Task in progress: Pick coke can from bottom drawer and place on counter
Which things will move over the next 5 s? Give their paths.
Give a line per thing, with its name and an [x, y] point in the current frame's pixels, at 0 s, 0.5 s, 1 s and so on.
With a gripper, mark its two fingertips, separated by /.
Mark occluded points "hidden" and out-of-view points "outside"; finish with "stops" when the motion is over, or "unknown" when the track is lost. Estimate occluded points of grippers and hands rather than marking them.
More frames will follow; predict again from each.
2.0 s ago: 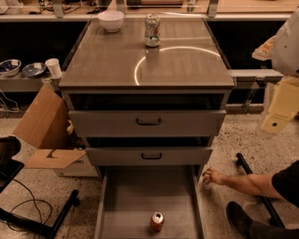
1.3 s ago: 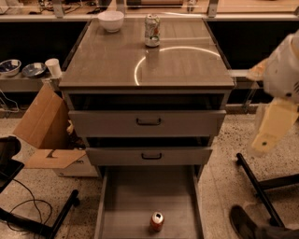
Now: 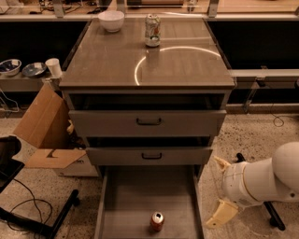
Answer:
robot gripper with yellow fingers: [207, 225]/[214, 157] [196, 218]/[211, 156] [195, 218]/[208, 156] [189, 219]/[201, 163] [184, 215]/[194, 164] [180, 219]/[189, 171] [178, 220]/[186, 173] [171, 223]/[179, 179] [166, 227]/[174, 184] [164, 232]/[168, 190] [160, 232]/[163, 197]

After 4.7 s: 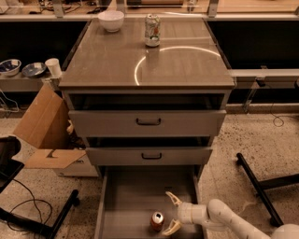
red coke can: [157, 222] [156, 221] [155, 221] [157, 216] [165, 204] [179, 168] [188, 139] [192, 126] [187, 131] [193, 115] [199, 99]
robot gripper with yellow fingers: [163, 234]/[166, 192] [158, 231]/[161, 199] [153, 229]/[155, 206] [153, 223]/[155, 206] [160, 210]/[163, 192] [172, 172]/[177, 155] [181, 143]/[186, 126] [184, 130]/[190, 113] [180, 135]/[185, 117] [184, 119]/[191, 101] [189, 103]/[196, 84]

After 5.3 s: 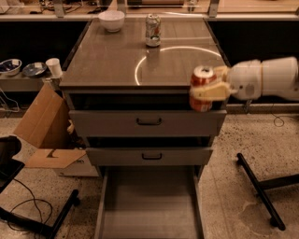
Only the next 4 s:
red coke can: [202, 89] [211, 43] [207, 36] [202, 43] [204, 44] [204, 44] [202, 46] stops
robot gripper with yellow fingers: [192, 92]/[199, 73] [200, 45]/[208, 29] [197, 37]/[204, 25] [193, 43]/[199, 34] [194, 44]/[200, 36] [194, 44]/[200, 36] [191, 45]/[200, 33] [201, 46]/[233, 23] [220, 45]/[261, 10]

